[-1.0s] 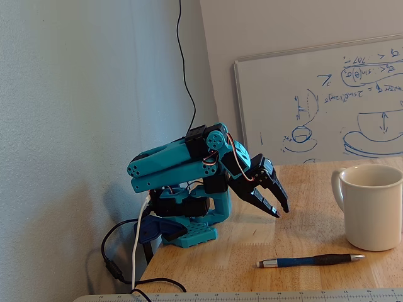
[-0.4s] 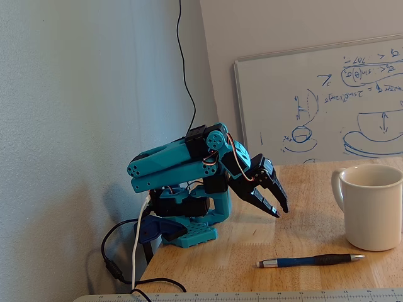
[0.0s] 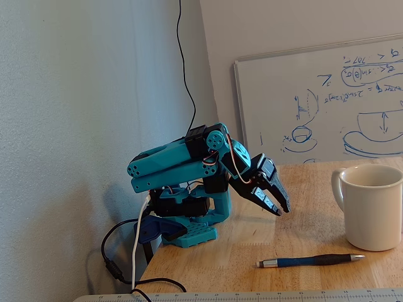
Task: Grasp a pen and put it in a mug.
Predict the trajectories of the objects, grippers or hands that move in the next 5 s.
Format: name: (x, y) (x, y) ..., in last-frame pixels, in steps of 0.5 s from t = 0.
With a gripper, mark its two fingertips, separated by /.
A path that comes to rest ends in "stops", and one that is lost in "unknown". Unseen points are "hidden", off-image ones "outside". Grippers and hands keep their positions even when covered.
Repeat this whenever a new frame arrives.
blue and black pen: (310, 260) (310, 260) (310, 260) (310, 260) (312, 258) (317, 248) (338, 221) (370, 123) (382, 105) (372, 146) (362, 175)
black robot gripper: (280, 215)/(288, 211) (280, 201)/(293, 207) (299, 224)/(305, 235) (308, 249)/(312, 265) (310, 255)/(312, 265) (314, 249)/(316, 253) (334, 222)/(335, 227) (369, 125)/(372, 126) (383, 101)/(386, 102) (375, 133)/(378, 135) (368, 129)/(373, 131)

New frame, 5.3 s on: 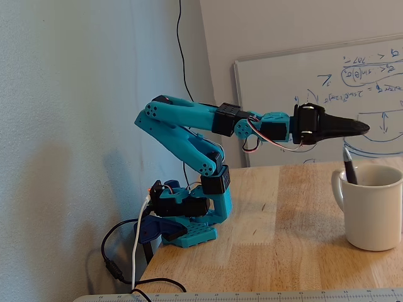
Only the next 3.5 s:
blue and black pen: (356, 192) (352, 182) (321, 199) (319, 211) (318, 221) stops
white ceramic mug: (370, 206) (365, 203) (339, 198) (340, 204) (341, 208) stops
black robot gripper: (364, 127)/(370, 128) (324, 160)/(329, 152) (303, 193)/(311, 186) (289, 201)/(299, 195) (276, 208)/(288, 203) (271, 212)/(281, 207) (278, 223)/(283, 218) (278, 223)/(283, 218)

